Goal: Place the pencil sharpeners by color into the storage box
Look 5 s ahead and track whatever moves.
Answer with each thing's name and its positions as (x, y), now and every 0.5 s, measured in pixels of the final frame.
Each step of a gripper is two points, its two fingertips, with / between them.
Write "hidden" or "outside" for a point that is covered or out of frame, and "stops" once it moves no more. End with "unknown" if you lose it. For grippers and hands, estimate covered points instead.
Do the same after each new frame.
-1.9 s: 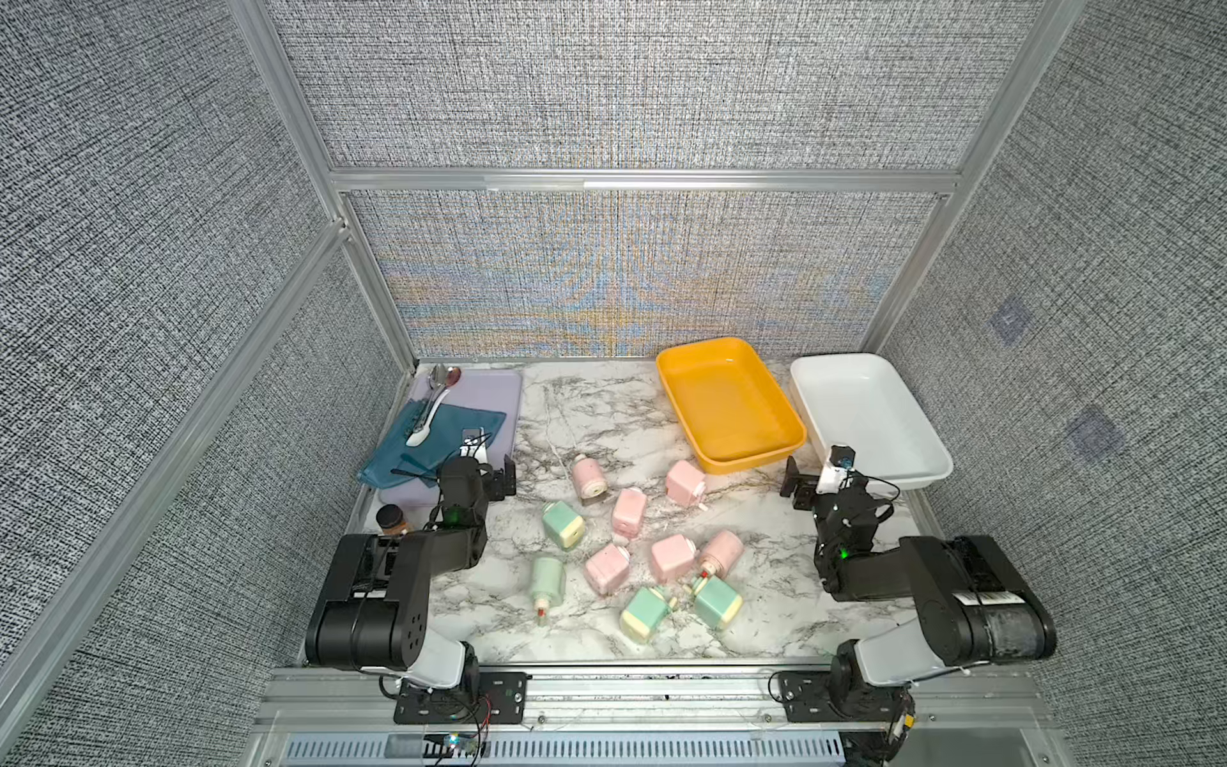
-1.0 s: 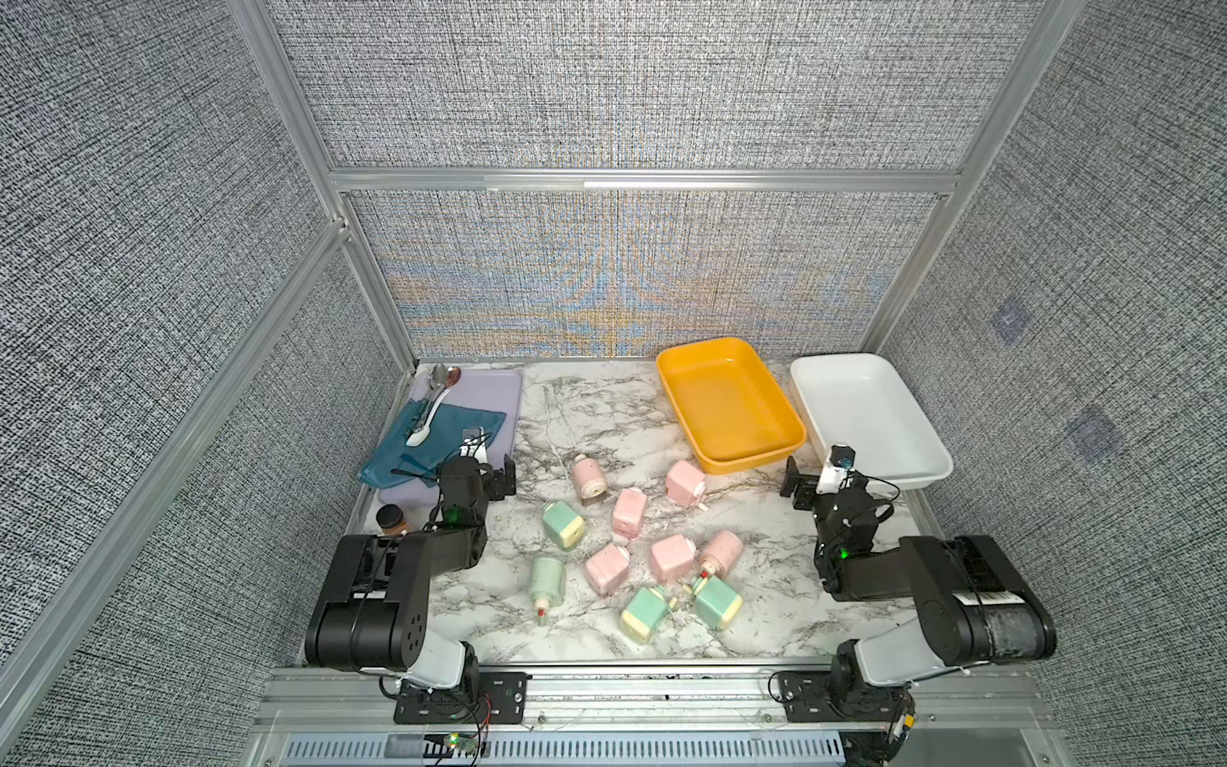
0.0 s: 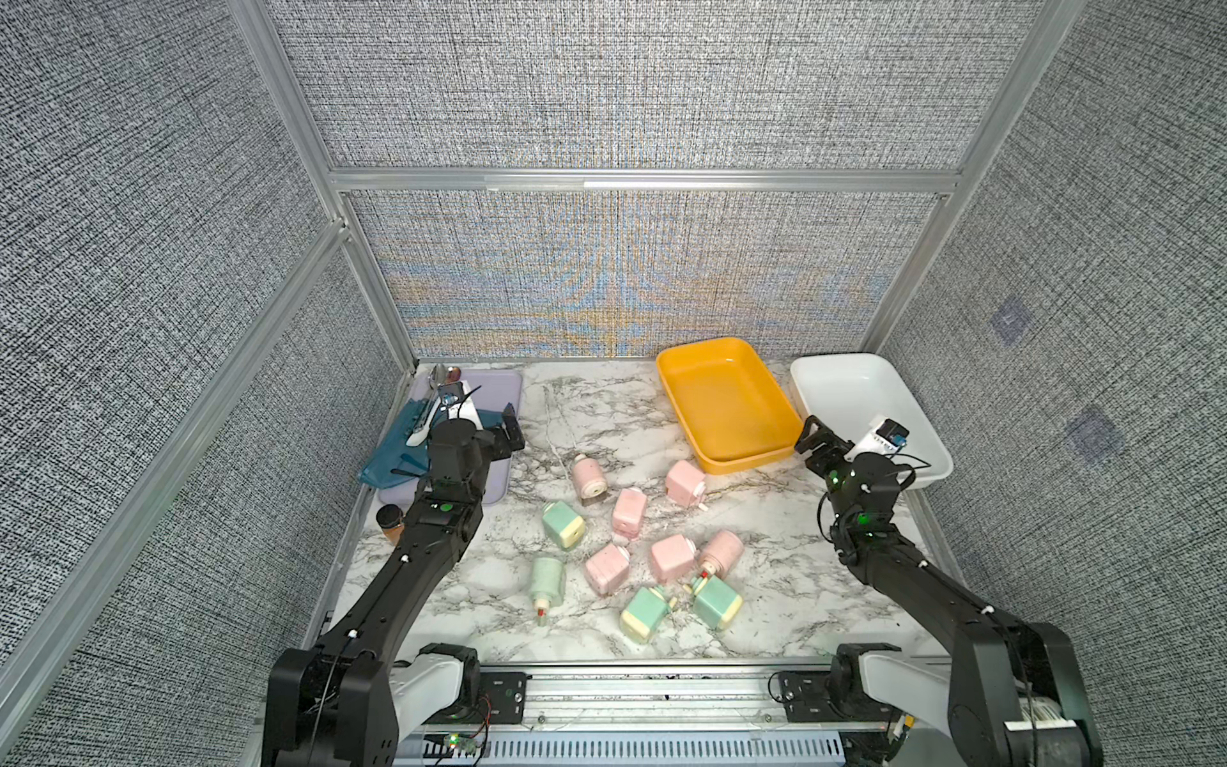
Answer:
yellow storage tray: (730, 405) (734, 400) (737, 396) (735, 412) (739, 431) (740, 435) (740, 429) (740, 421) (712, 413) (666, 406) (619, 398)
robot's left gripper: (458, 419)/(509, 409) (499, 432)/(545, 418) (502, 437)/(548, 424) (502, 441)/(548, 429) (503, 443)/(549, 430) (502, 444)/(548, 432) (503, 448)/(549, 436) (501, 451)/(547, 439) (499, 450)/(545, 438) (492, 453)/(539, 440) (486, 448)/(533, 435)
robot's right gripper: (809, 418)/(846, 443) (766, 409)/(788, 446) (746, 416)/(759, 448) (755, 416)/(770, 451) (759, 443)/(769, 475) (770, 440)/(781, 476) (778, 478)/(790, 510) (780, 478)/(781, 480) (776, 431)/(778, 434) (724, 384)/(728, 385) (687, 387)/(690, 388)

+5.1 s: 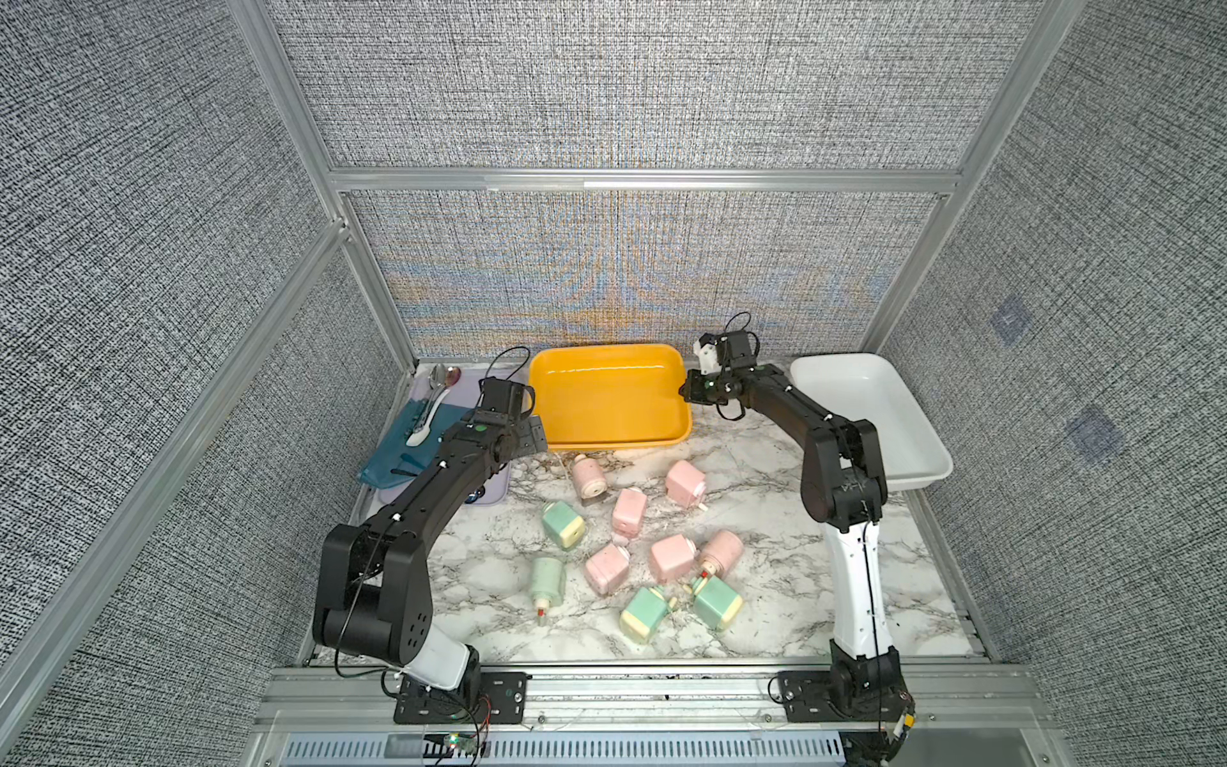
yellow storage tray: (610, 397) (605, 404) (601, 411) stops
white storage tray: (868, 420) (868, 420) (868, 420) (868, 420) (868, 420) (868, 420) (866, 420) (863, 419) (848, 408) (813, 394) (781, 400)
robot's left gripper: (486, 447)/(533, 434) (484, 450)/(532, 438) (484, 449)/(532, 438) (490, 445)/(537, 434) (508, 444)/(554, 434) (556, 434)/(602, 432) (612, 428)/(654, 444) (616, 428)/(657, 445) (613, 426)/(656, 438) (616, 422)/(660, 427) (619, 421)/(663, 424)
robot's right gripper: (681, 391)/(684, 391) (662, 402)/(665, 403) (663, 410)/(666, 411) (658, 397)/(691, 403) (738, 381)/(780, 389) (797, 388)/(836, 392) (795, 400)/(819, 400) (800, 401)/(802, 401) (792, 390)/(796, 389) (769, 399)/(771, 395) (755, 432)/(755, 427)

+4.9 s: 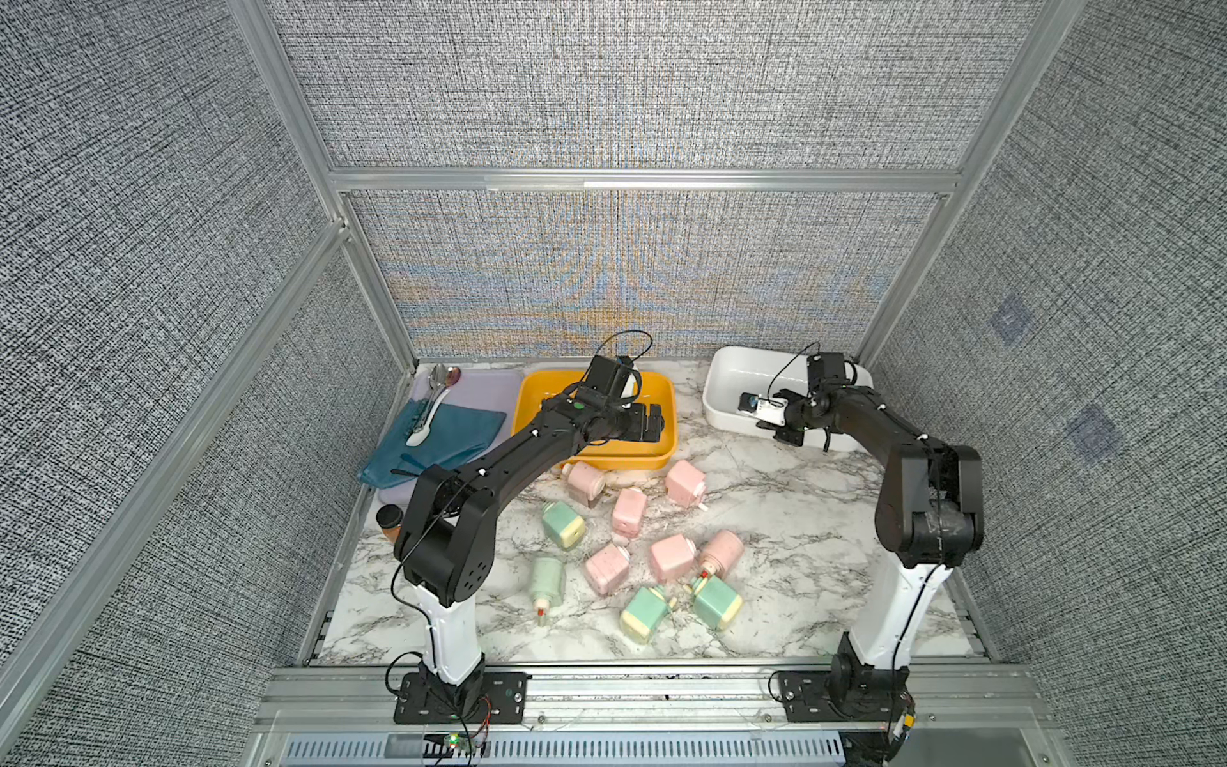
white storage tray: (788, 399) (761, 405) stops
robot's left gripper: (619, 422)/(663, 424) (618, 424)/(662, 426) (618, 425)/(662, 426) (623, 429)/(666, 428) (633, 430)/(675, 427) stops
robot's right gripper: (759, 425)/(760, 421) (745, 449)/(743, 434) (727, 425)/(733, 381) (716, 385)/(754, 368) (721, 394)/(761, 396) (712, 414)/(752, 415) (712, 440)/(753, 438) (701, 442)/(741, 443) (683, 423)/(718, 430) (680, 416)/(714, 425) (693, 413)/(731, 417)

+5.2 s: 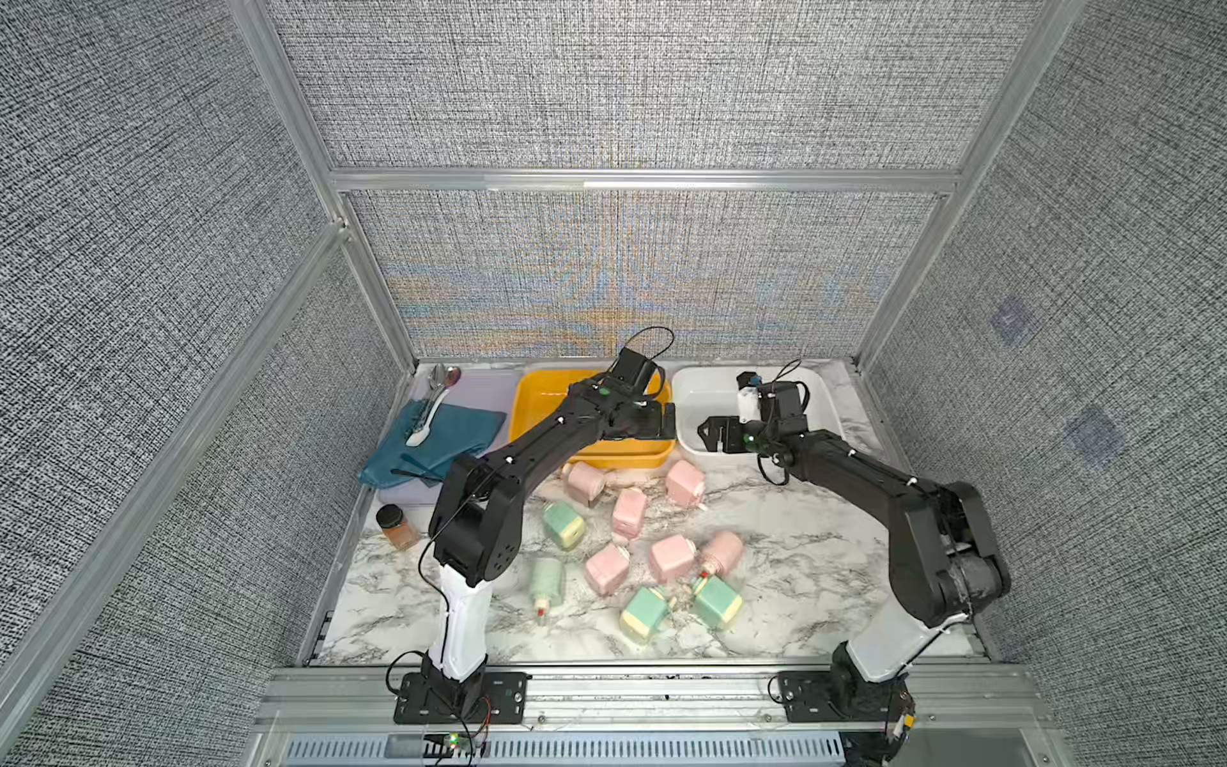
pink pencil sharpener: (684, 483) (684, 483) (684, 482) (684, 481) (686, 483) (713, 453) (766, 417) (796, 394) stops
robot's left gripper: (629, 427)/(674, 426) (607, 446)/(651, 460) (613, 453)/(653, 475) (616, 450)/(656, 472) (616, 450)/(656, 472) (629, 434)/(672, 443) (642, 428)/(684, 424) (644, 417)/(687, 411) stops
robot's right gripper: (698, 428)/(737, 427) (674, 472)/(708, 455) (665, 484)/(696, 466) (667, 486)/(693, 470) (676, 484)/(695, 471) (703, 452)/(723, 441) (753, 409)/(778, 408) (785, 382)/(810, 382) stops

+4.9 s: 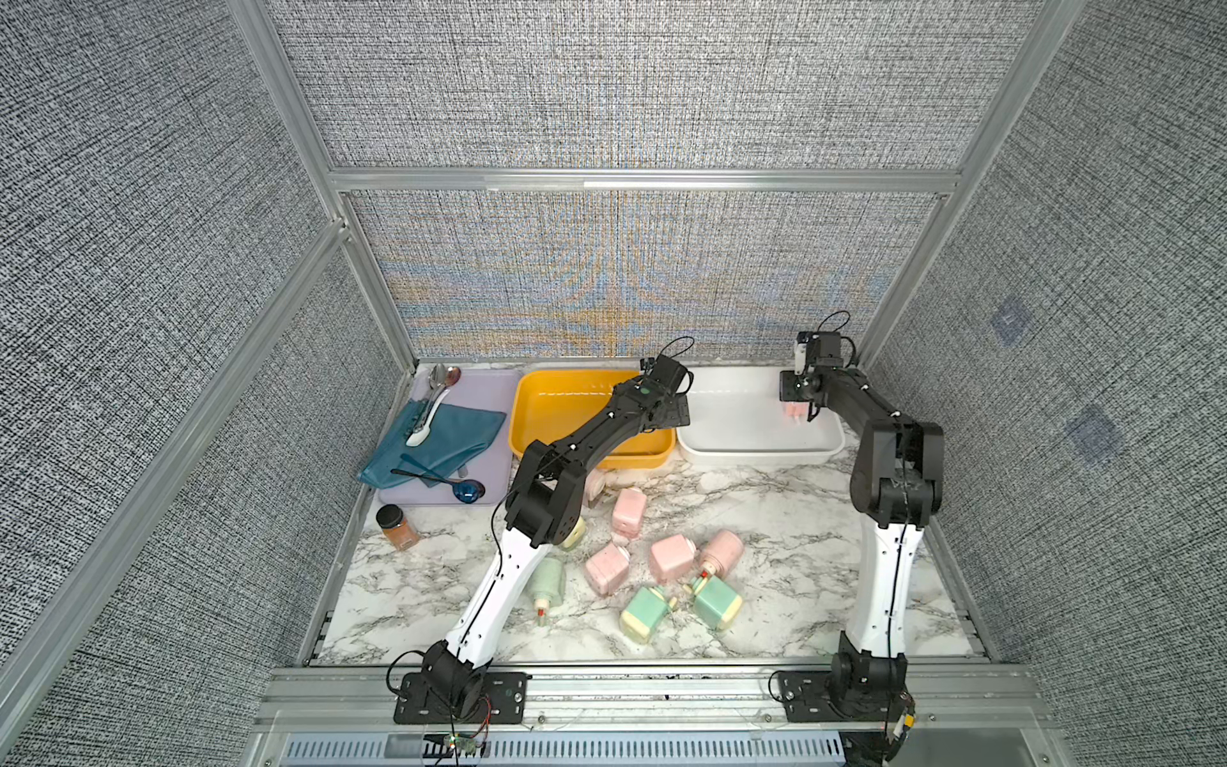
robot's left gripper: (637, 417)/(679, 412) (637, 417)/(679, 412) (637, 417)/(679, 412) (642, 412)/(684, 409) (642, 409)/(686, 407) (626, 419)/(672, 422) (624, 444)/(667, 461) (646, 468)/(679, 496) (651, 474)/(679, 508) stops
robot's right gripper: (785, 387)/(809, 387) (787, 389)/(815, 389) (790, 387)/(818, 386) (784, 381)/(824, 378) (790, 384)/(832, 388) (782, 397)/(830, 406) (763, 421)/(805, 434) (720, 463)/(761, 474) (715, 516)/(756, 534) (707, 539)/(747, 565) (696, 534)/(735, 555)

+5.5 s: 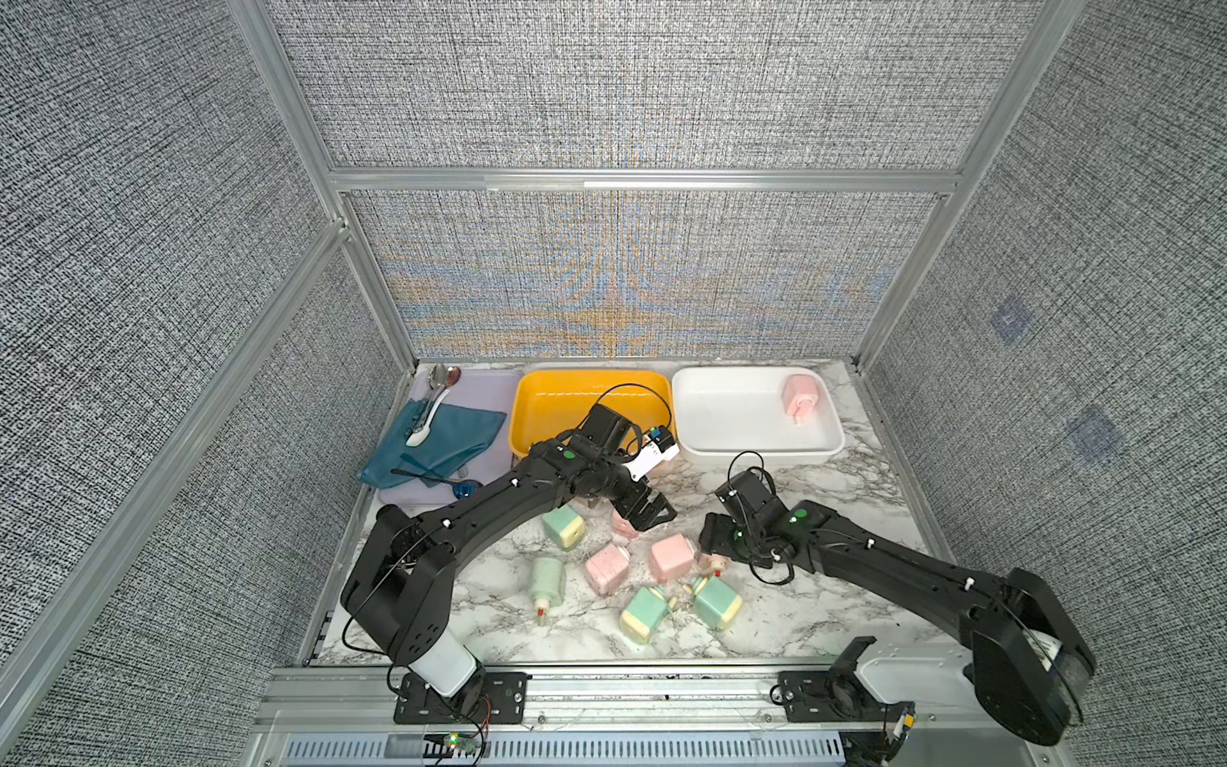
pink pencil sharpener: (719, 550) (717, 548) (717, 548) (730, 532) (743, 503) (758, 431) (778, 401) (786, 393) (780, 389) (771, 391) (763, 393)
robot's left gripper: (646, 482)/(674, 517) (646, 482)/(674, 516) (645, 481)/(674, 514) (647, 478)/(675, 512) (652, 471)/(683, 500) (638, 437)/(681, 453) (640, 420)/(685, 425) (643, 409)/(687, 410) stops
robot's right gripper: (701, 538)/(739, 548) (696, 539)/(735, 539) (700, 545)/(735, 546) (707, 535)/(736, 537) (724, 502)/(753, 504) (747, 428)/(775, 427) (768, 404)/(797, 401) (772, 384)/(800, 383) (767, 379)/(793, 377) (758, 384)/(783, 382) (754, 387)/(779, 385)

